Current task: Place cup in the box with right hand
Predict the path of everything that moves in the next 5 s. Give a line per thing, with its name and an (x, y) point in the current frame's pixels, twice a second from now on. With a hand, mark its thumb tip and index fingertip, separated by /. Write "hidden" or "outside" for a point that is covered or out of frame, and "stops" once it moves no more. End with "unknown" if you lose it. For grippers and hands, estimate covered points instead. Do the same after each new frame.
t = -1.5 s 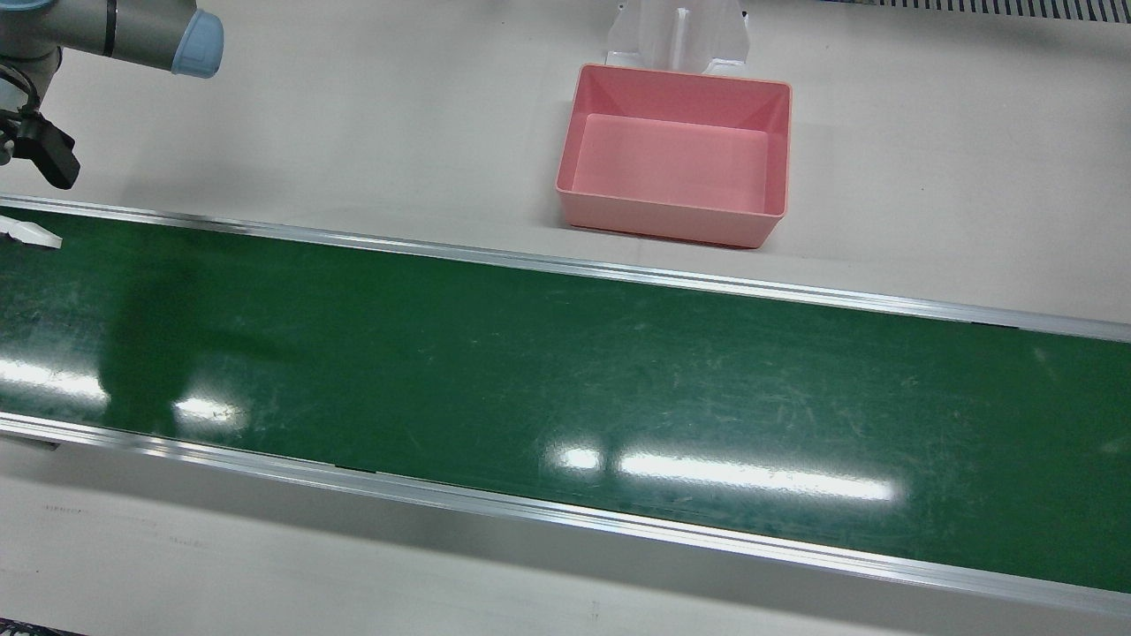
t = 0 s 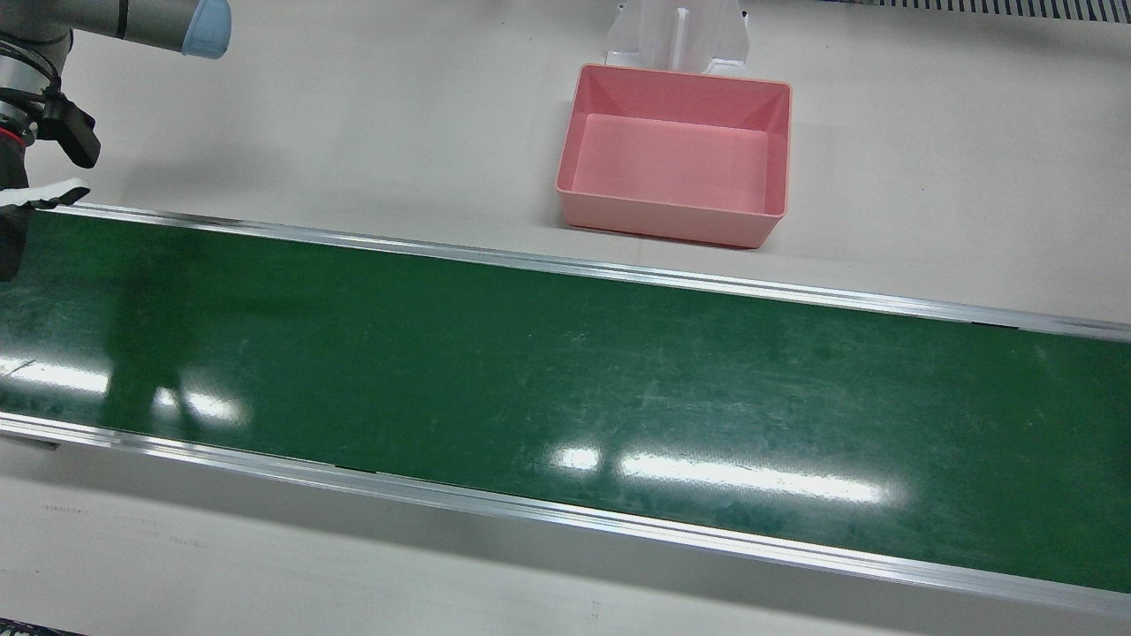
blue plastic cup: hidden hidden (980, 402) (852, 384) (729, 367) (611, 351) (493, 336) (386, 322) (280, 308) (193, 297) (125, 287)
robot hand: (88, 189)/(0, 362) (87, 200)/(0, 362) (88, 210)/(1, 362) (100, 208)/(14, 362) (113, 206)/(28, 363) (126, 204)/(43, 364) (140, 202)/(58, 366) (156, 208)/(77, 367) (172, 216)/(97, 369) (181, 237)/(122, 360) (182, 270)/(152, 341)

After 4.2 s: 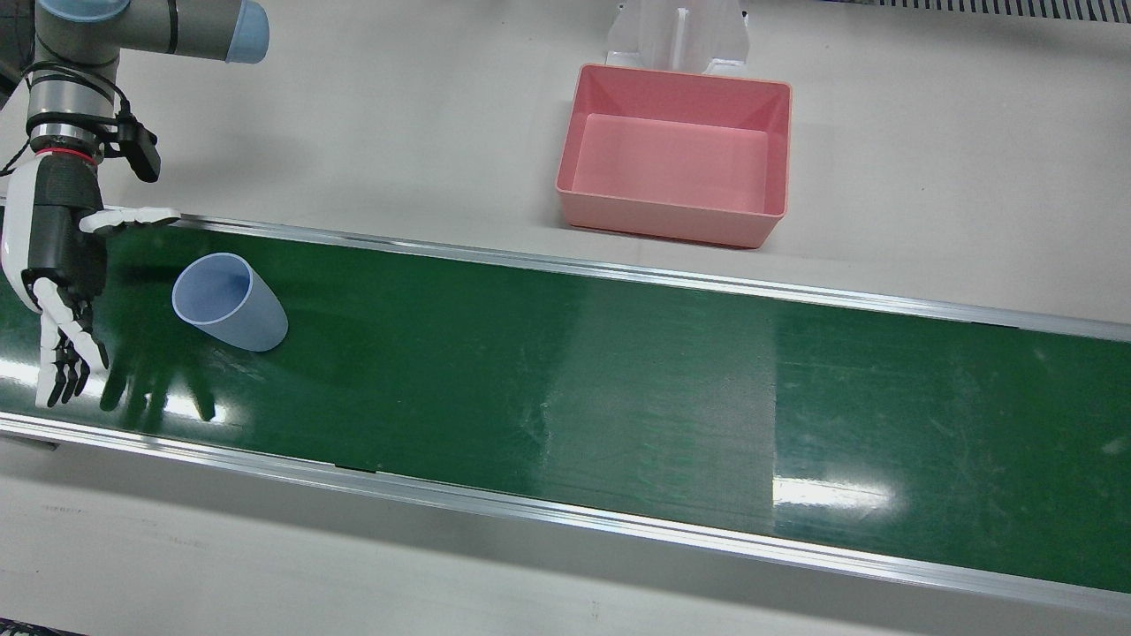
blue plastic cup: (230, 302) (161, 292) (142, 254) (215, 162) (288, 71) (448, 47) (608, 24) (612, 87) (596, 163) (592, 168) (588, 173)
robot hand: (180, 219)/(106, 369) (181, 252)/(136, 351) (207, 242)/(184, 305) (280, 151)/(266, 207) (352, 60)/(348, 110) (507, 36)/(513, 78) (662, 12)/(679, 46) (590, 6)/(605, 78) (488, 2)/(500, 118) (232, 81)/(234, 210) (7, 150)/(0, 291)

